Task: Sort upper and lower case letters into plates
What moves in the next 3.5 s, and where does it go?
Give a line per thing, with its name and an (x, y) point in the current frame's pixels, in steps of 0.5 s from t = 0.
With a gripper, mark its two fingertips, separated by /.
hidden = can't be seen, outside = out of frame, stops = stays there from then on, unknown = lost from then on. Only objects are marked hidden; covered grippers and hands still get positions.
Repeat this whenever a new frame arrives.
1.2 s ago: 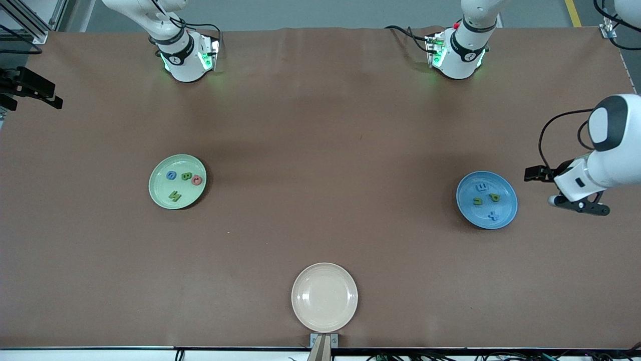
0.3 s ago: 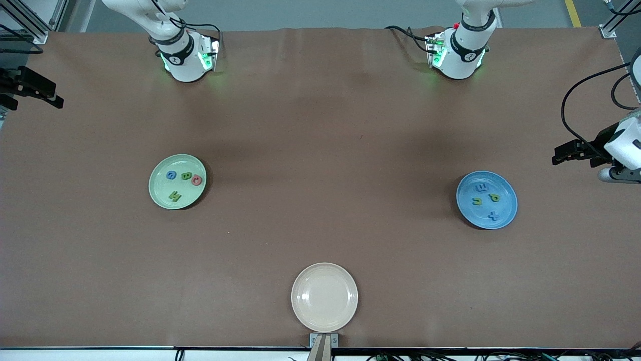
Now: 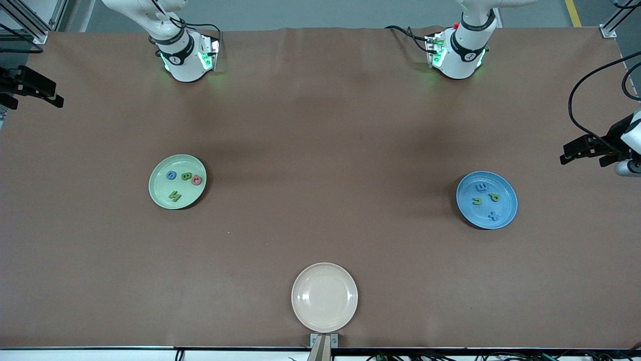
robot's left gripper: (563, 162)/(599, 164) (559, 164)/(596, 166) (571, 152)/(611, 153) (561, 133)/(601, 133) (565, 114)/(606, 114) (565, 113)/(606, 113) (567, 116)/(609, 115) (570, 132)/(613, 132)

